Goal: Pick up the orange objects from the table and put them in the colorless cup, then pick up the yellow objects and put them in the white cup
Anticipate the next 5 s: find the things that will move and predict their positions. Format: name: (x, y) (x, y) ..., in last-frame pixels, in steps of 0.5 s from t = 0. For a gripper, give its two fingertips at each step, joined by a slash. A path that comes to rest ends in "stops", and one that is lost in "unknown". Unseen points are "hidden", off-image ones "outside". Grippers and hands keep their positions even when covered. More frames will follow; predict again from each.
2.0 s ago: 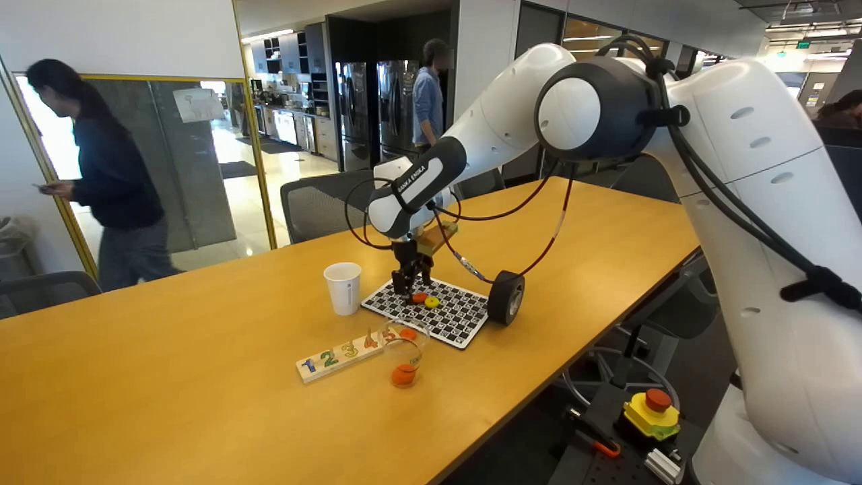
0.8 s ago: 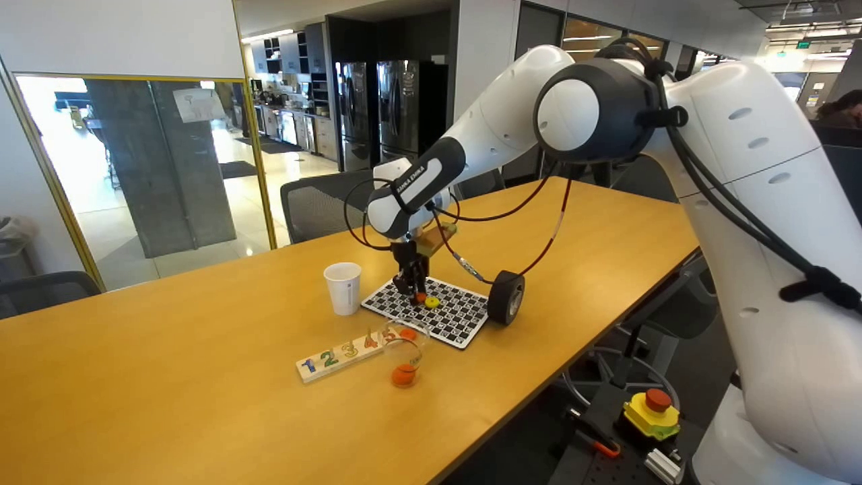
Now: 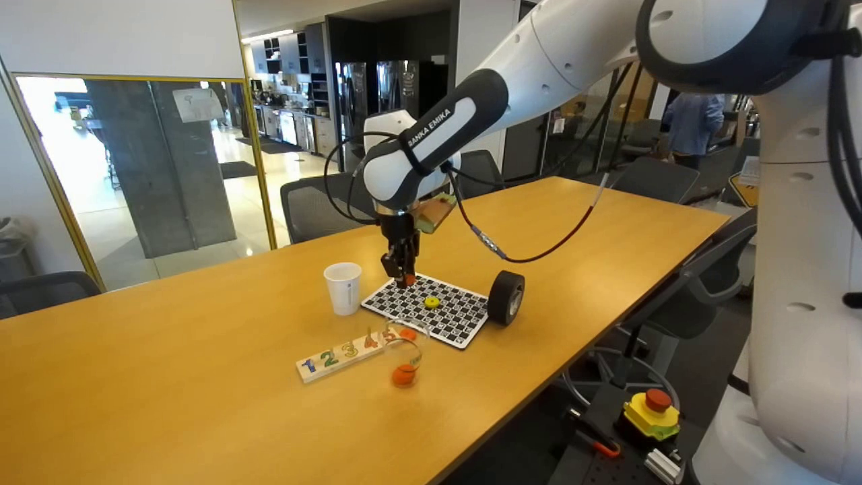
orange ring: (408, 279) (407, 300) (408, 315) (408, 327) (407, 352) (407, 369) stops
gripper: (411, 278)/(403, 287) (406, 297)/(400, 309) (413, 315)/(407, 329) (407, 322)/(401, 336) (409, 314)/(399, 339) (426, 278)/(409, 306) (451, 264)/(432, 289) (448, 280)/(428, 302) (443, 290)/(423, 309) stops

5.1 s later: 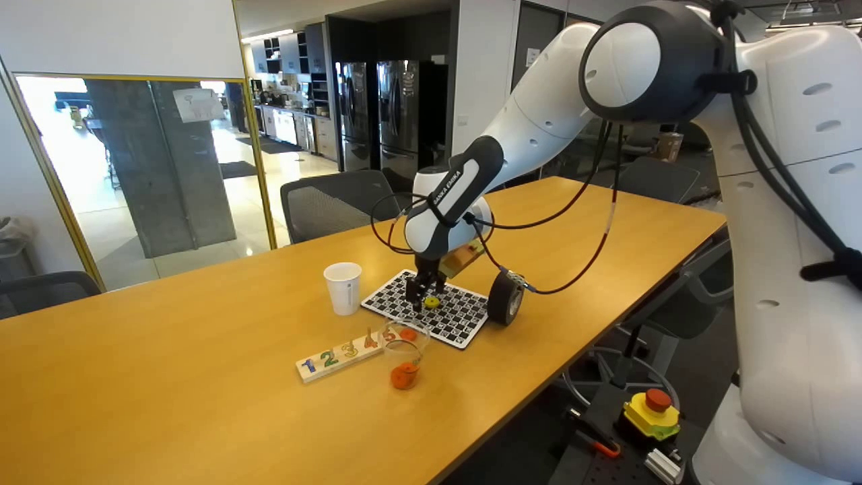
yellow ring: (431, 302) (431, 302) (432, 302) (423, 292) (400, 269) (379, 266) (357, 264) (346, 263) hidden hidden hidden
gripper: (438, 294)/(418, 311) (440, 296)/(421, 312) (436, 300)/(426, 308) (430, 294)/(421, 301) (401, 257)/(392, 264) (367, 248)/(360, 256) (348, 256)/(342, 265) (348, 260)/(341, 269) (352, 255)/(342, 270) (360, 241)/(358, 264) (383, 252)/(391, 275)

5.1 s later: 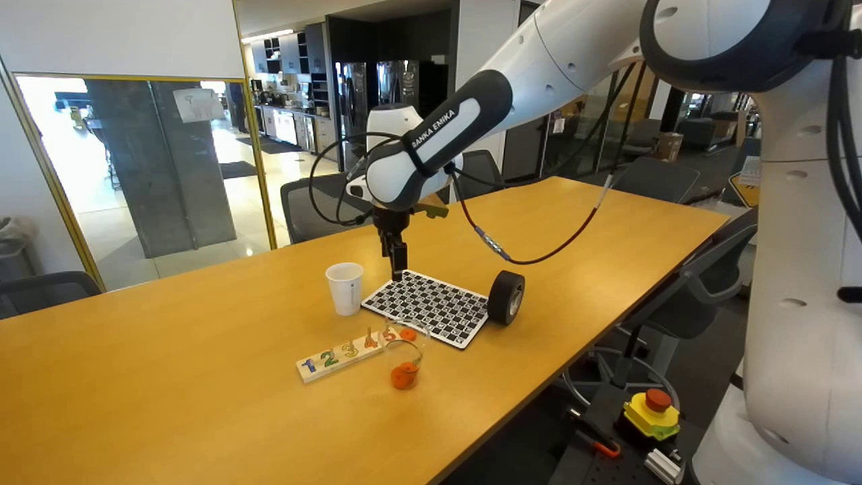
gripper: (386, 256)/(396, 278) (403, 287)/(422, 310) (401, 303)/(425, 325) (397, 319)/(422, 341) (398, 326)/(423, 346) (397, 327)/(422, 346) (397, 327)/(422, 345) (397, 327)/(422, 344) (398, 328)/(421, 345) (401, 331)/(411, 339) (400, 326)/(409, 335)

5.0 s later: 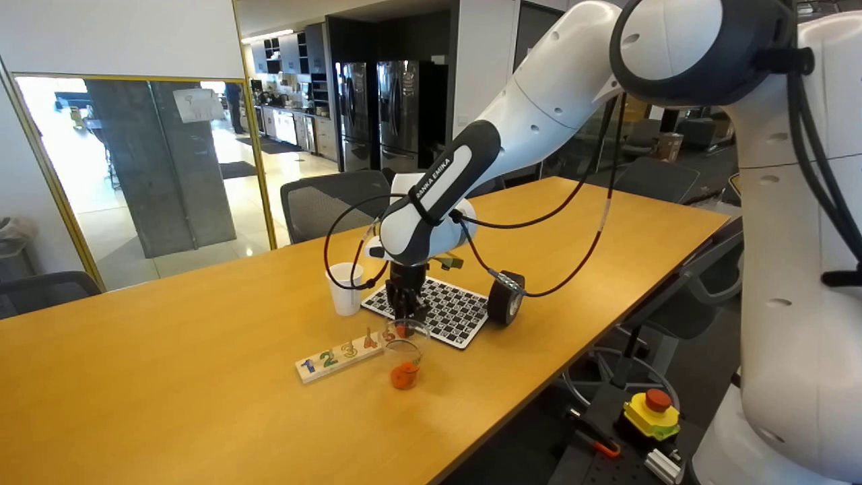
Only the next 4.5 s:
orange ring: (403, 330) (400, 314) (406, 314) (408, 331) (408, 350) (409, 369) stops
gripper: (400, 326)/(409, 335) (399, 308)/(406, 319) (406, 306)/(411, 320) (407, 312)/(413, 328) (405, 319)/(410, 335) (404, 311)/(415, 340) (440, 274)/(440, 309) (522, 245)/(509, 275) (564, 242)/(544, 269) (572, 252)/(551, 275)

